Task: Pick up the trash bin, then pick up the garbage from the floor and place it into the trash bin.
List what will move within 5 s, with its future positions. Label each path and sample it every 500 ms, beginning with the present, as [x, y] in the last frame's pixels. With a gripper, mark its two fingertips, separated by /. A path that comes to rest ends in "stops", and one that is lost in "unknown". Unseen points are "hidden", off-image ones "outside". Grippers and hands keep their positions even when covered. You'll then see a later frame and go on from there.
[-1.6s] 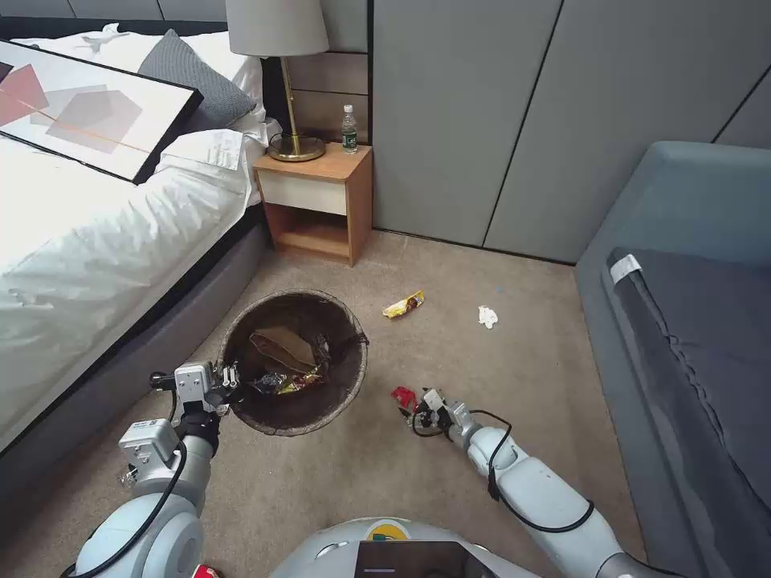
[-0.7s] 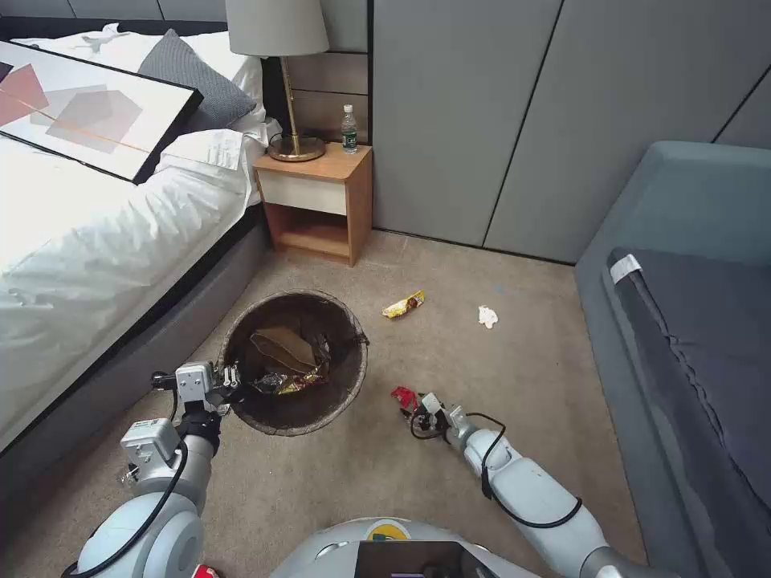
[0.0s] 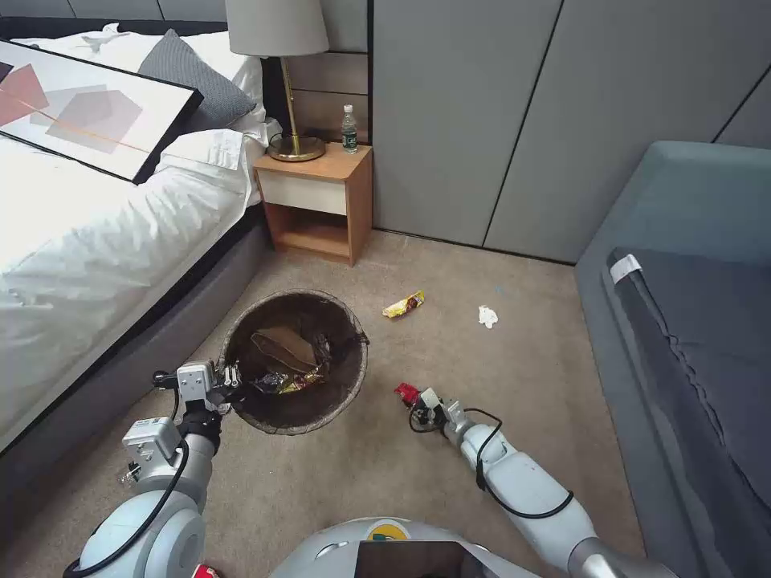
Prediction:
dark round trash bin: [293, 361] [293, 361] [295, 362] [298, 365] [303, 371] [309, 376] [311, 376] [310, 374] stops
red snack wrapper: [408, 394] [408, 386] [404, 364] [392, 328] [364, 317] [329, 331] [311, 353] [319, 367] [331, 371] stops
robot's left gripper: [237, 345]/[239, 345] [237, 345]/[239, 345] [239, 345]/[240, 345] [241, 348]/[242, 347] [249, 351]/[250, 351] stops
robot's right gripper: [414, 395]/[403, 403] [408, 399]/[408, 399] [406, 365]/[406, 365] [394, 328]/[394, 328] [374, 318]/[374, 318] [326, 344]/[326, 345] [321, 360]/[321, 360] [317, 347]/[309, 379] [325, 318]/[303, 373] [374, 280]/[339, 316] [428, 276]/[387, 300]

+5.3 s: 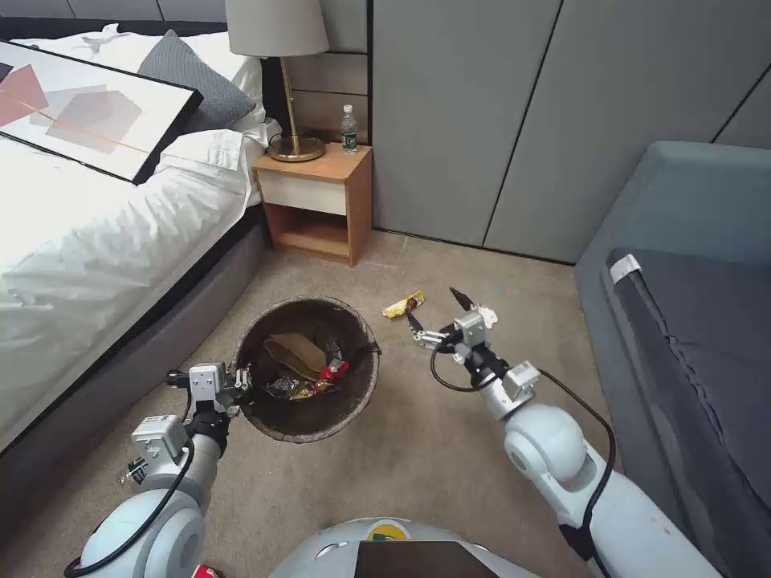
yellow snack wrapper: [404, 305] [404, 305] [404, 305] [404, 306] [404, 309] [404, 325] [405, 340] [406, 358] [407, 383] [408, 390] [408, 391]
crumpled white tissue: [488, 317] [488, 317] [488, 317] [488, 318] [488, 322] [493, 337] [498, 353] [504, 371] hidden hidden hidden
robot's right gripper: [452, 292]/[409, 312] [490, 316]/[444, 329] [512, 337]/[463, 341] [522, 337]/[472, 338] [520, 337]/[471, 338] [518, 338]/[470, 339] [518, 338]/[470, 339] [518, 339]/[469, 339] [518, 339]/[470, 339] [514, 341]/[467, 343] [491, 348]/[451, 353]

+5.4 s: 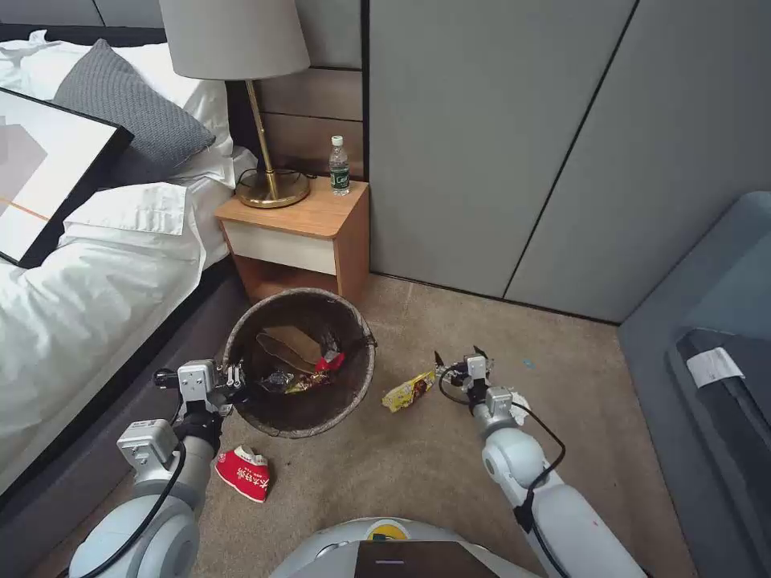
yellow snack wrapper: [408, 391] [408, 391] [408, 391] [408, 391] [408, 391] [407, 390] [408, 389] [411, 391] [416, 391] [418, 372] [398, 337]
robot's right gripper: [473, 348]/[436, 353] [458, 352]/[423, 356] [448, 361]/[415, 361] [443, 372]/[411, 370] [430, 382]/[398, 378] [429, 388]/[398, 384] [427, 389]/[402, 386] [422, 390]/[411, 388] [419, 388]/[419, 388] [431, 345]/[431, 345] [415, 292]/[415, 293]

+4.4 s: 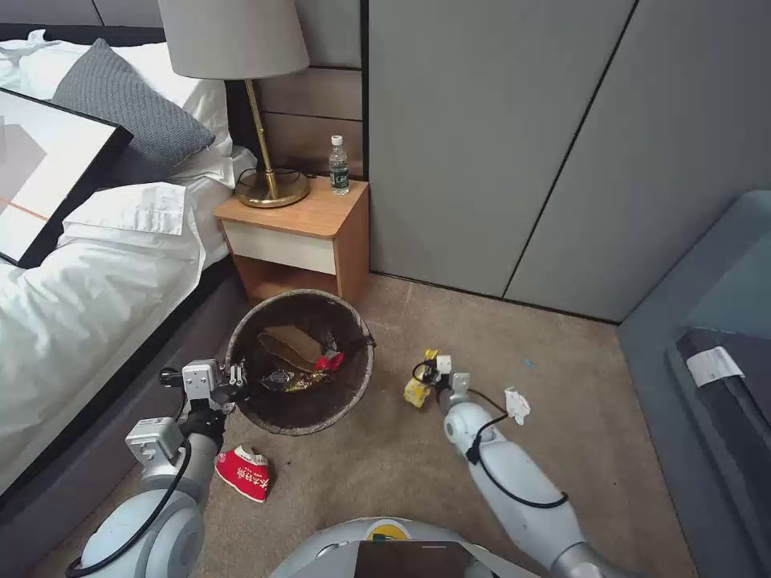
yellow snack wrapper: [422, 379] [402, 344] [382, 308] [351, 310] [324, 331] [315, 355] [313, 366] stops
robot's right gripper: [428, 355]/[428, 355] [420, 300]/[419, 300] [382, 261]/[382, 261] [331, 281]/[331, 281] [303, 308]/[303, 308] [300, 302]/[283, 319] [312, 295]/[276, 333] [334, 276]/[295, 313] [409, 269]/[369, 295] [459, 267]/[419, 283] [510, 303]/[470, 309]

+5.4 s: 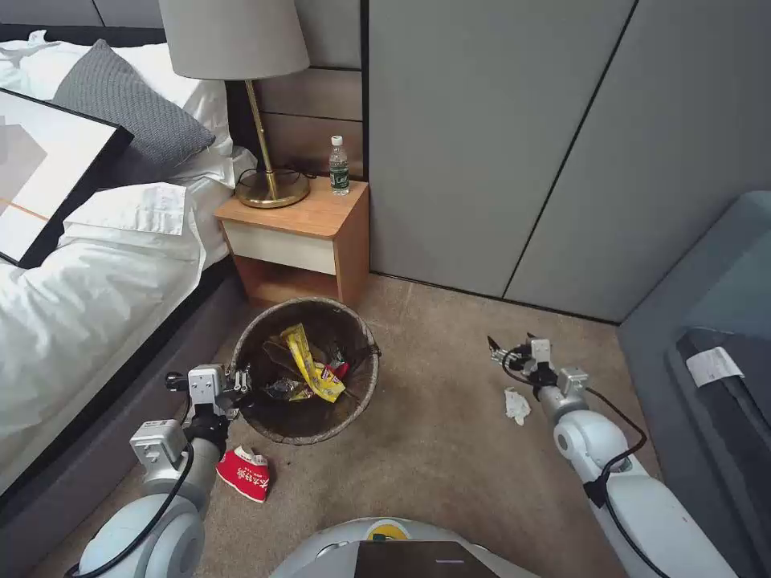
crumpled white tissue: [517, 406] [517, 406] [517, 406] [517, 406] [517, 406] [517, 406] [517, 405] [512, 400] [512, 380] [475, 319] [425, 296]
robot's right gripper: [529, 334]/[490, 337] [541, 370]/[504, 367] [556, 386]/[518, 380] [550, 395]/[512, 390] [548, 404]/[510, 399] [546, 412]/[509, 407] [531, 409]/[508, 407] [518, 408]/[516, 408] [516, 378]/[516, 378] [480, 316]/[480, 316] [432, 280]/[431, 280]

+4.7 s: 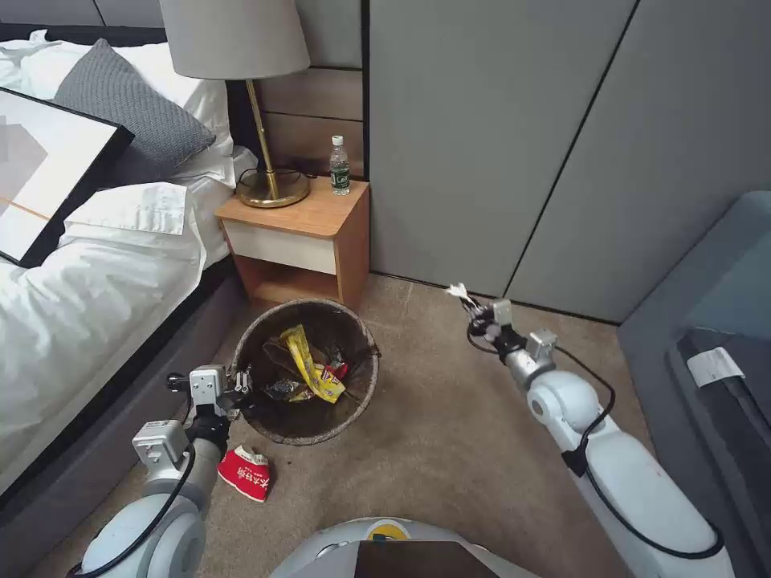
crumpled white tissue: [460, 295] [401, 297] [343, 299] [303, 318] [291, 336] [296, 360] [307, 393] [313, 401] stops
robot's right gripper: [462, 295]/[462, 295] [408, 280]/[408, 280] [353, 292]/[353, 293] [304, 321]/[304, 321] [296, 343]/[292, 349] [302, 335]/[281, 365] [310, 324]/[279, 368] [345, 306]/[311, 344] [399, 281]/[360, 307] [439, 301]/[397, 319] [496, 327]/[448, 337]

